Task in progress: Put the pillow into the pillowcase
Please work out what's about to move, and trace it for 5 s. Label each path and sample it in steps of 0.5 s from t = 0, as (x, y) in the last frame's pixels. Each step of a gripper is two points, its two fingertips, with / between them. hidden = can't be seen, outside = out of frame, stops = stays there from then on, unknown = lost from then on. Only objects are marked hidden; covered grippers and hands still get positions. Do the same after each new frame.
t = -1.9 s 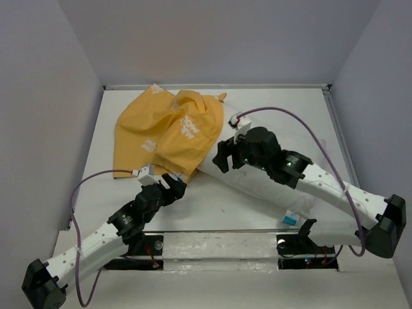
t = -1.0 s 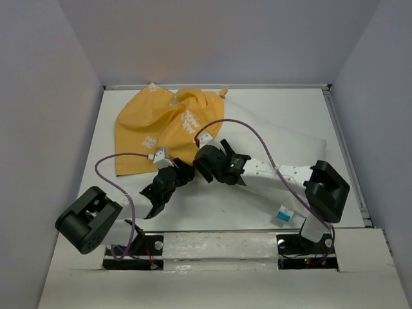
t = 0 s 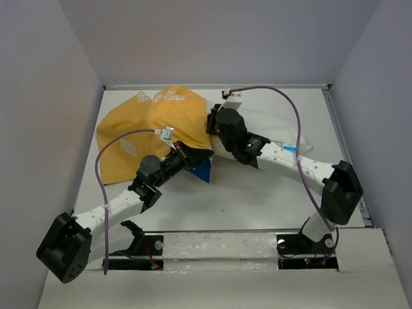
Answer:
white pillow: (230, 125) (219, 134) (229, 151) (225, 149) (211, 154) (211, 155) (211, 155) (211, 155) (211, 148) (186, 129) (190, 131)
yellow and blue cartoon pillowcase: (154, 132) (144, 156) (140, 167) (148, 154) (180, 99) (194, 94) (193, 95) (192, 95) (196, 93) (232, 101) (243, 105)
robot's left gripper: (213, 151)/(213, 151) (206, 156)/(215, 160) (172, 119)/(193, 116) (183, 132)/(183, 132) (227, 99)/(247, 103) (188, 114)/(210, 118) (221, 121)/(241, 129) (218, 117)/(237, 126) (224, 117)/(224, 117) (209, 113)/(209, 113) (216, 117)/(225, 116)
robot's right gripper: (205, 117)/(205, 117) (200, 131)/(204, 131) (254, 107)/(275, 110) (263, 143)/(263, 143) (211, 201)/(221, 195) (243, 129)/(243, 129) (248, 109)/(261, 107) (245, 101)/(254, 97) (246, 109)/(246, 109) (235, 145)/(235, 145) (236, 150)/(236, 150)

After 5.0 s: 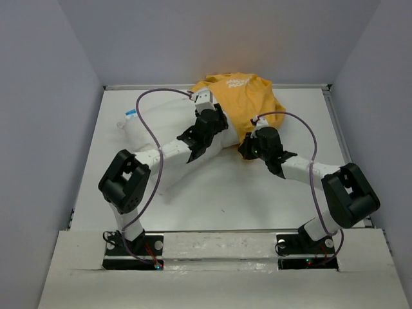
white pillow: (190, 131) (191, 133) (196, 140) (205, 152) (215, 148) (213, 143) (210, 152) (224, 158) (217, 157) (218, 158) (223, 146)
yellow and blue cartoon pillowcase: (243, 105) (243, 105) (214, 106) (169, 108) (211, 107) (237, 103) (225, 104) (231, 107) (197, 103) stops
robot's left gripper: (216, 117)/(226, 116) (137, 106)/(158, 97) (173, 145)/(173, 145) (217, 169)/(217, 169) (212, 159)/(212, 159) (226, 156)/(226, 156) (224, 170)/(224, 170) (243, 171)/(251, 171) (187, 138)/(204, 135) (151, 159)/(171, 152) (157, 133)/(176, 131)
robot's right gripper: (236, 150)/(236, 150) (245, 135)/(245, 135) (237, 126)/(237, 126) (202, 145)/(202, 145) (243, 147)/(243, 147) (239, 149)/(239, 149) (229, 170)/(229, 170) (238, 142)/(238, 142) (240, 135)/(253, 129) (207, 171)/(218, 160) (229, 151)/(242, 146)

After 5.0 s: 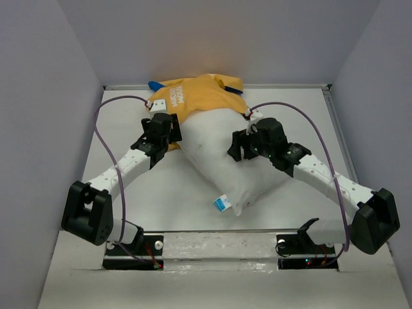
white pillow: (223, 146) (225, 146) (224, 147) (224, 148) (225, 151) (232, 140) (236, 136) (232, 133) (237, 128) (226, 133) (225, 138)
yellow and blue cartoon pillowcase: (197, 102) (198, 101) (198, 101) (197, 102) (194, 104) (181, 114) (180, 118) (173, 122) (182, 127) (172, 138) (176, 145)
robot's left gripper: (157, 133)/(176, 131) (171, 127)/(184, 128) (177, 119)/(178, 119) (182, 121)/(182, 121) (192, 129)/(192, 129) (208, 118)/(208, 118) (201, 140)/(201, 140) (226, 124)/(226, 124) (240, 114)/(240, 114) (216, 150)/(225, 153) (192, 96)/(211, 98)
robot's right gripper: (229, 151)/(242, 146) (230, 151)/(242, 146) (209, 163)/(221, 155) (187, 140)/(199, 134) (201, 126)/(201, 126) (196, 119)/(196, 119) (211, 119)/(211, 119) (208, 113)/(208, 113) (211, 105)/(211, 105) (207, 127)/(207, 127) (224, 132)/(239, 131)

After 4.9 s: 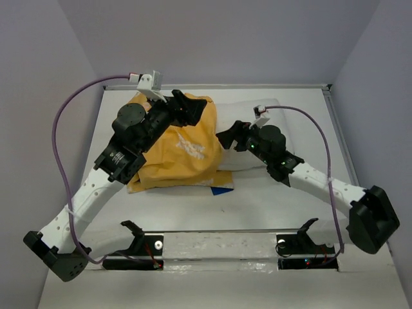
white pillow: (225, 138) (225, 139) (200, 175) (203, 171) (211, 172) (220, 184) (218, 184) (212, 183) (230, 153) (264, 151) (263, 151)
yellow and blue cartoon pillowcase: (176, 145) (175, 144) (149, 156) (148, 156) (154, 154) (181, 142) (179, 143) (180, 134) (236, 94) (252, 103) (252, 103)
robot's left gripper: (189, 99)/(208, 101) (202, 117)/(220, 122) (209, 109)/(221, 113) (184, 120)/(201, 125) (206, 131)/(206, 131) (237, 125)/(237, 125) (231, 123)/(231, 123) (226, 134)/(226, 134) (231, 136)/(231, 136) (209, 131)/(225, 135) (200, 147)/(213, 150)
robot's right gripper: (217, 134)/(231, 134) (255, 137)/(257, 138) (215, 177)/(215, 177) (217, 170)/(231, 162) (225, 142)/(238, 137) (226, 171)/(226, 171) (212, 161)/(228, 154) (214, 146)/(214, 146) (227, 130)/(227, 130) (267, 127)/(274, 131) (257, 134)/(271, 135)

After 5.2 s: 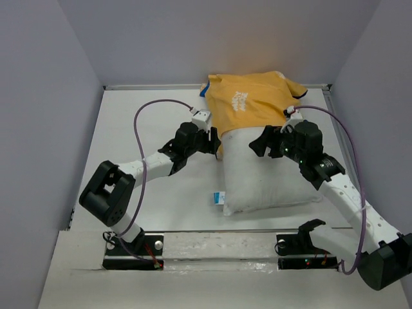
white pillow: (263, 151) (263, 151) (261, 145) (249, 134) (229, 130) (219, 129) (219, 131) (211, 143) (198, 156) (191, 164) (192, 158)
yellow and blue cartoon pillowcase: (252, 103) (254, 104) (245, 104) (218, 105) (188, 106) (173, 109) (173, 110) (174, 112) (177, 114) (180, 117) (190, 117)
robot's left gripper: (208, 137)/(221, 141) (220, 126)/(227, 129) (221, 129)/(221, 129) (220, 130)/(220, 130) (207, 139)/(207, 139) (168, 171)/(185, 168) (160, 171)/(175, 164) (178, 153)/(178, 153) (149, 152)/(149, 152) (152, 151)/(152, 151) (154, 154)/(154, 154)
robot's right gripper: (249, 144)/(263, 143) (240, 149)/(259, 146) (246, 143)/(246, 143) (260, 102)/(260, 102) (222, 120)/(222, 120) (215, 119)/(215, 119) (215, 120)/(215, 120) (213, 130)/(213, 130) (163, 167)/(180, 156) (240, 145)/(255, 141) (226, 164)/(234, 160)

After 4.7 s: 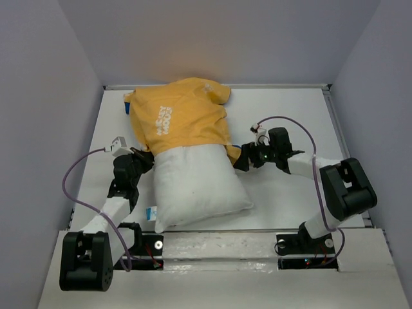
white pillow: (194, 164) (191, 155) (190, 97) (205, 74) (180, 87) (185, 70) (194, 45) (192, 63) (194, 35) (203, 51) (206, 60)
yellow and blue cartoon pillowcase: (181, 117) (196, 117) (222, 132) (192, 147) (194, 164) (188, 136) (196, 104) (180, 122) (194, 91) (204, 110) (209, 113)
robot's left gripper: (153, 152)/(153, 152) (158, 157)/(158, 157) (161, 119)/(161, 119) (135, 83)/(135, 83) (125, 77)/(125, 77) (121, 61)/(121, 61) (105, 32)/(105, 32) (101, 39)/(101, 39) (104, 8)/(104, 8) (110, 44)/(110, 44) (115, 45)/(115, 45)
robot's right gripper: (233, 166)/(244, 161) (221, 168)/(221, 168) (248, 97)/(248, 97) (249, 73)/(249, 73) (246, 58)/(246, 58) (253, 49)/(253, 49) (283, 14)/(283, 14) (272, 36)/(272, 36) (287, 13)/(287, 13) (303, 28)/(303, 28) (287, 43)/(287, 43)

